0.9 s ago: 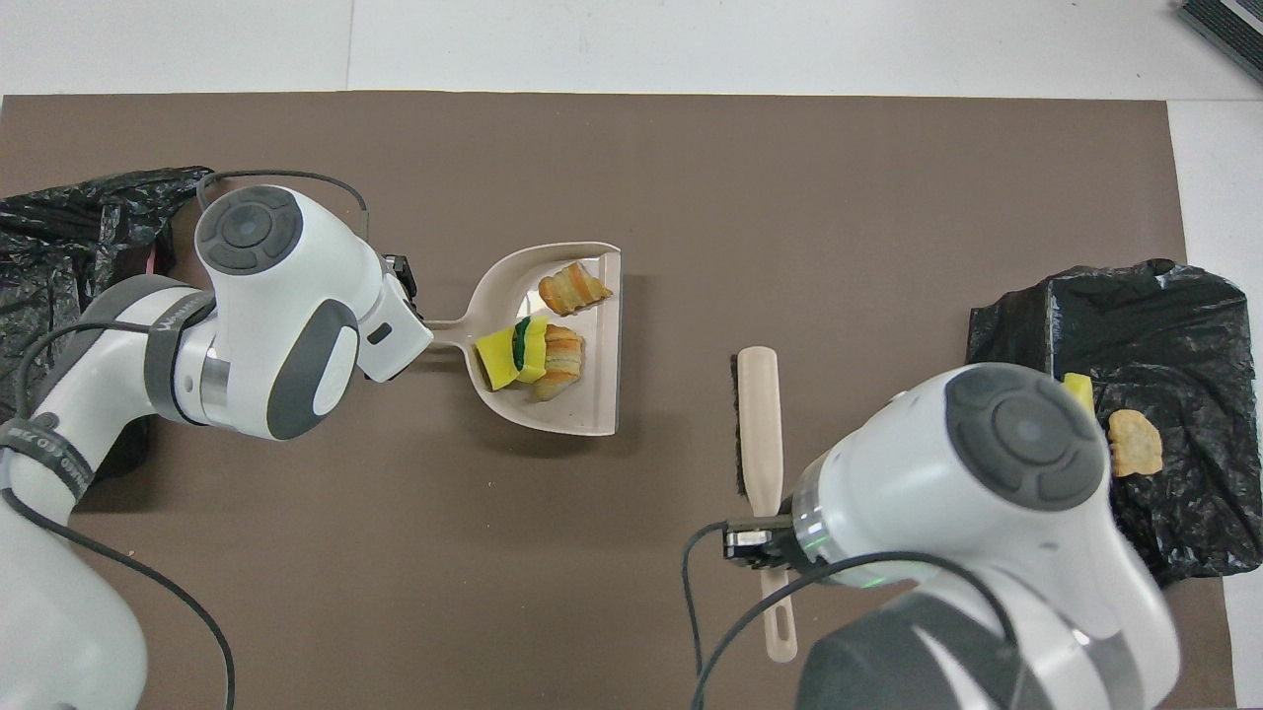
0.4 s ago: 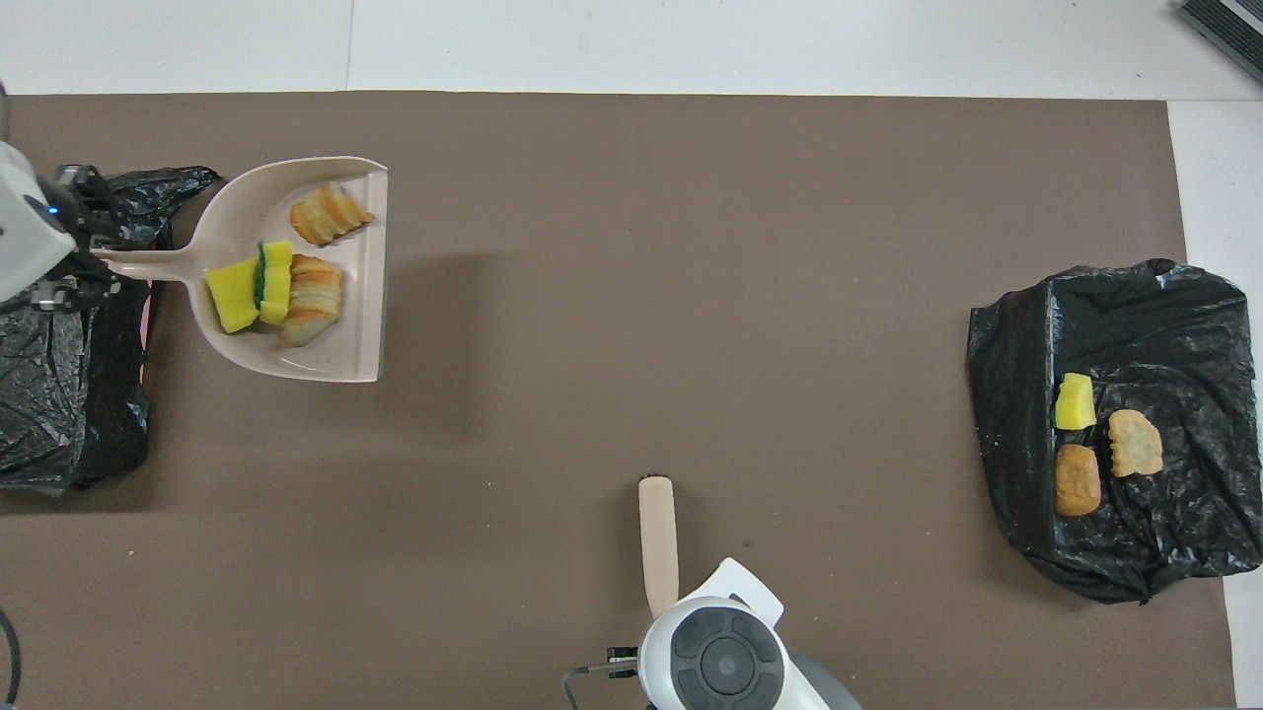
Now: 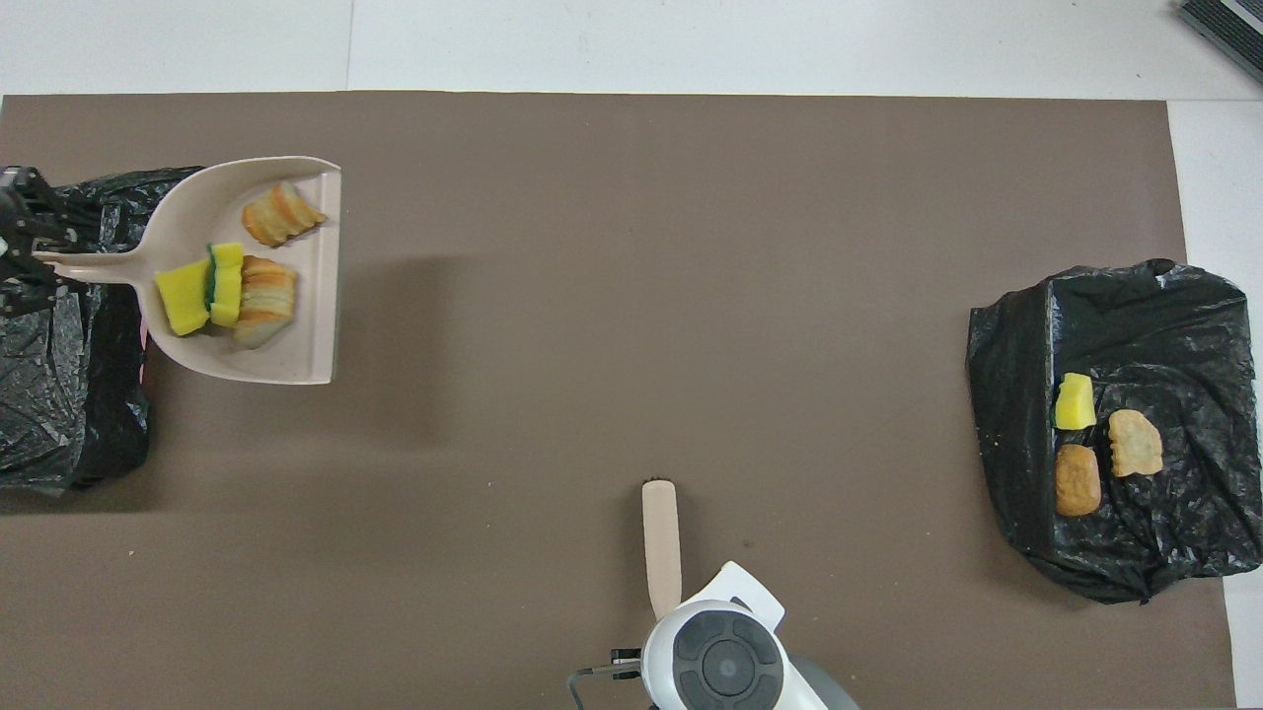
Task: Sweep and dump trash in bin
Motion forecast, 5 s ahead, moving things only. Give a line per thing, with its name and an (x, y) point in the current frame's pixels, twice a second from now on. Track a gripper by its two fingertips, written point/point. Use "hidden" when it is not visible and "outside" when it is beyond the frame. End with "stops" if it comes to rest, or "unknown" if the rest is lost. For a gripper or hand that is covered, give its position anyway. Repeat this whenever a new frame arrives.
beige dustpan: (233, 270) (50, 318) (0, 330) hidden hidden hidden (134, 316) (235, 314) (437, 307) (598, 332) (656, 342)
striped croissant piece: (282, 213) (66, 264) hidden (61, 245) (61, 245) (61, 245) (61, 245) hidden (61, 245) stops
tan bread wedge: (264, 300) (57, 346) hidden (59, 387) (43, 379) (47, 381) (44, 381) (43, 381) hidden (43, 381) (43, 381)
yellow sponge piece: (184, 296) hidden hidden hidden hidden (2, 396) (0, 396) hidden hidden (0, 396) (0, 396)
robot's left gripper: outside outside outside outside outside outside outside (147, 345)/(143, 315) (377, 405)/(357, 385) (568, 465)/(542, 455) (650, 443)/(625, 440)
robot's right gripper: (680, 658)/(659, 660) (686, 655)/(631, 658) (719, 574)/(640, 570) (850, 464)/(763, 450) (1019, 404)/(922, 391) (1142, 382)/(1032, 360) (1243, 379)/(1129, 369) (1259, 370)/(1142, 360) stops

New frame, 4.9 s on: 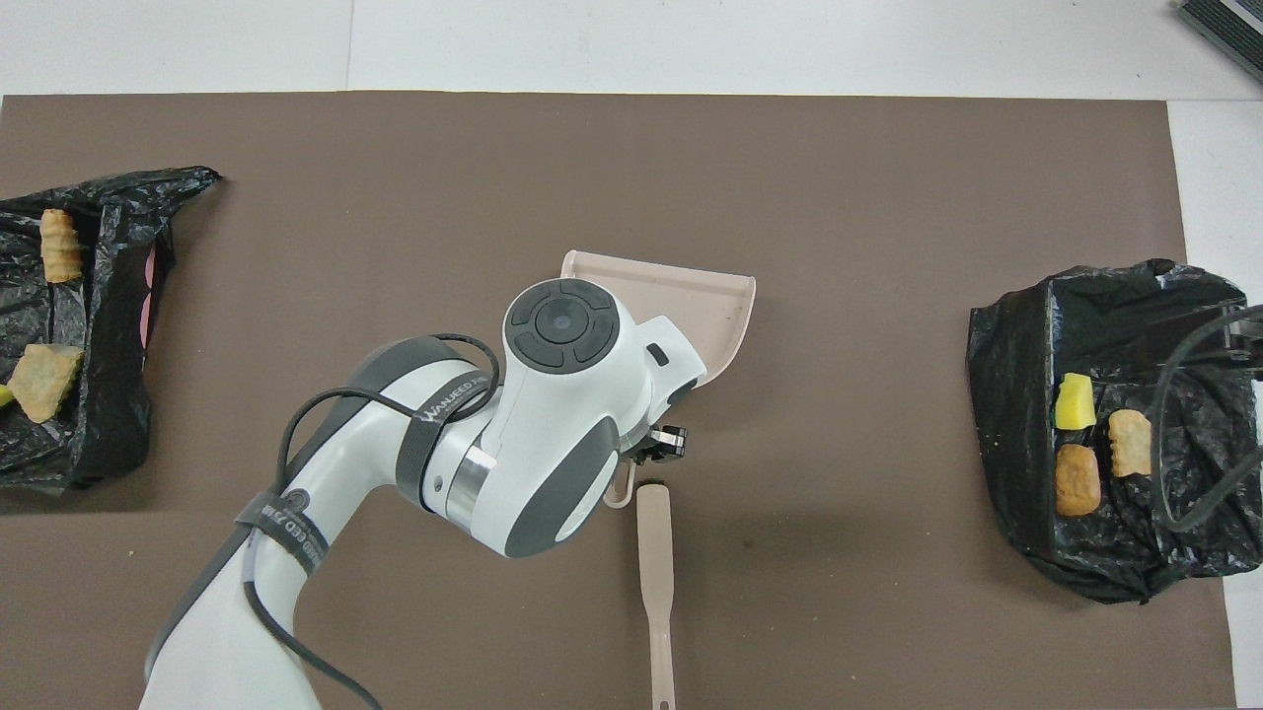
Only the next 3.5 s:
robot's left gripper: (643, 449)/(617, 445) (683, 441)/(636, 436) (590, 344)/(513, 350) (415, 284)/(332, 279) (221, 284)/(126, 281) (138, 346)/(28, 345) (135, 366)/(23, 367) (134, 369)/(23, 365)

